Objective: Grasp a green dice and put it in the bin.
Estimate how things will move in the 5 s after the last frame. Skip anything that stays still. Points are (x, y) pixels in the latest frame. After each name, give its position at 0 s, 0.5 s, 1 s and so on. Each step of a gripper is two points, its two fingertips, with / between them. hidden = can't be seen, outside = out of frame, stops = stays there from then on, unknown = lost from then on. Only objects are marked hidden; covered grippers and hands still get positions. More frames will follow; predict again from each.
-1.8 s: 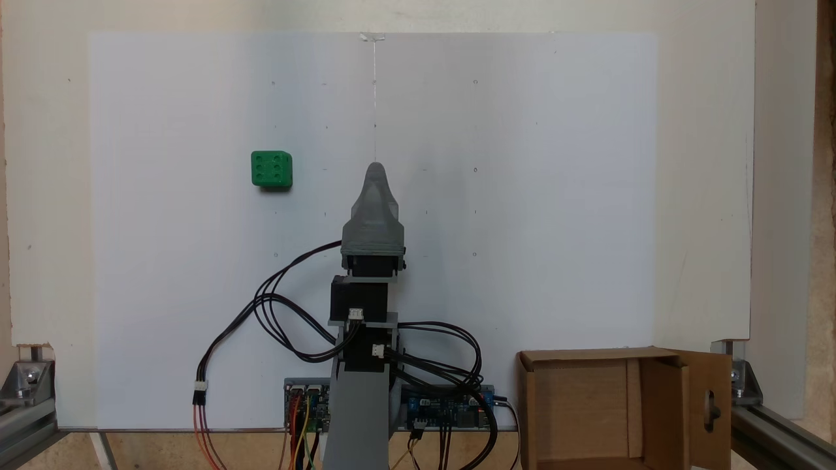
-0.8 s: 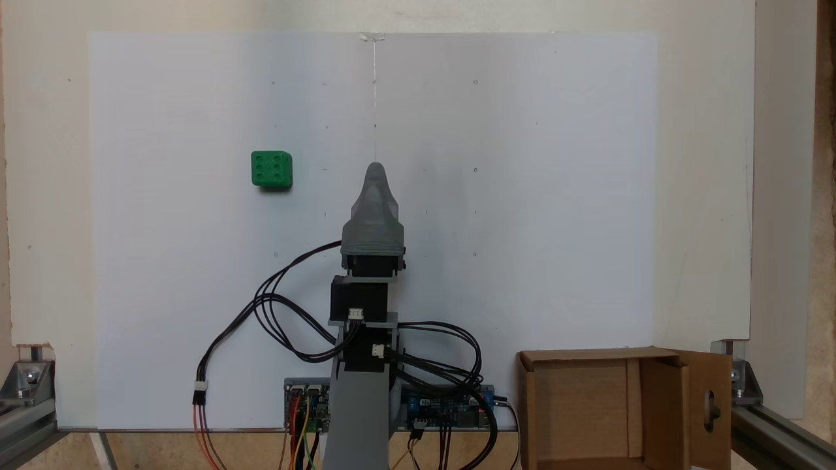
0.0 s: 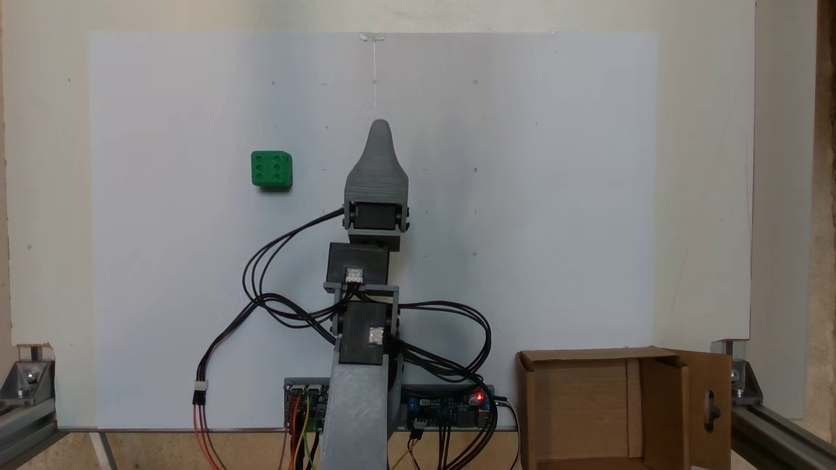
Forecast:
gripper: (376, 121)/(375, 144) (377, 131)/(374, 177) (336, 179)/(336, 235) (297, 155)/(300, 214) (296, 146)/(293, 205) (286, 144)/(281, 202) (272, 141)/(269, 197) (274, 140)/(270, 195) (270, 132)/(267, 187) stops

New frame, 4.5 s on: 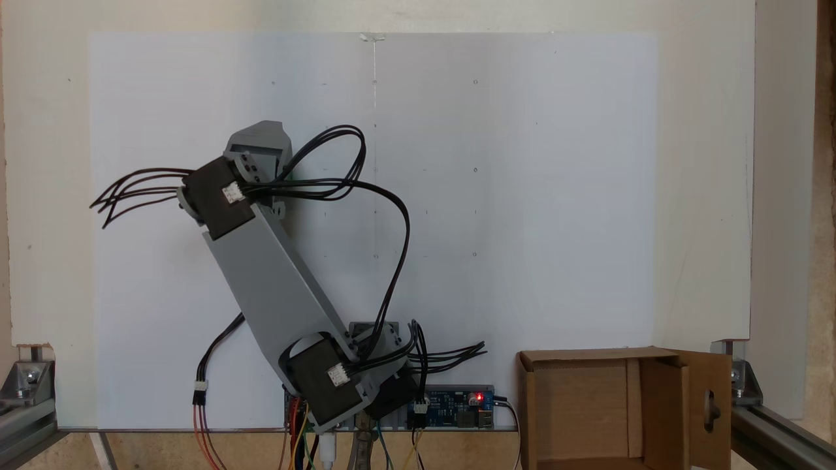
gripper: (274, 132)/(268, 186) (275, 134)/(269, 188) (261, 138)/(259, 191) (266, 137)/(263, 190) (269, 140)/(266, 191) (272, 138)/(268, 188) (278, 140)/(273, 188) (279, 144)/(275, 189) (277, 148)/(273, 186) (275, 154)/(273, 182) (281, 147)/(278, 176)

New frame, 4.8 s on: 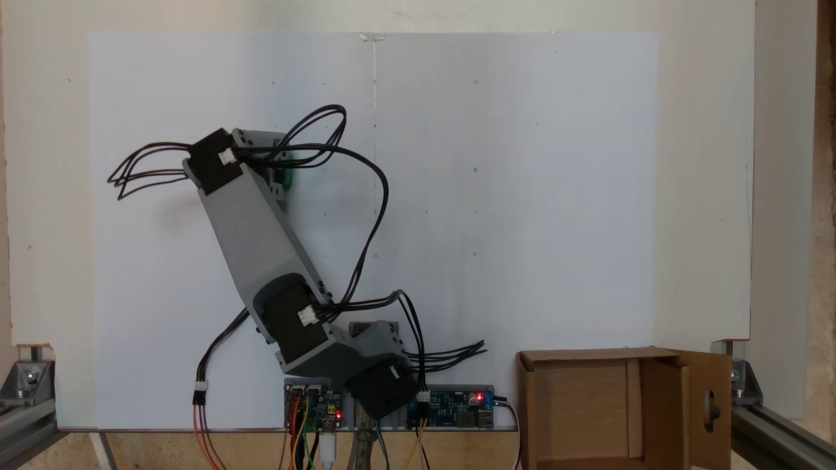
green dice: (272, 170) (273, 169) (274, 168) hidden hidden hidden (583, 406) (599, 409) (616, 411) (623, 413) (623, 413)
gripper: (277, 150)/(274, 178) (283, 148)/(279, 176) (286, 154)/(282, 178) (323, 158)/(314, 183) (448, 164)/(430, 188) (589, 309)/(562, 321) (612, 403)/(585, 408) (661, 408)/(613, 414) (719, 228)/(652, 248) (355, 64)/(362, 117) (367, 122)/(371, 157)

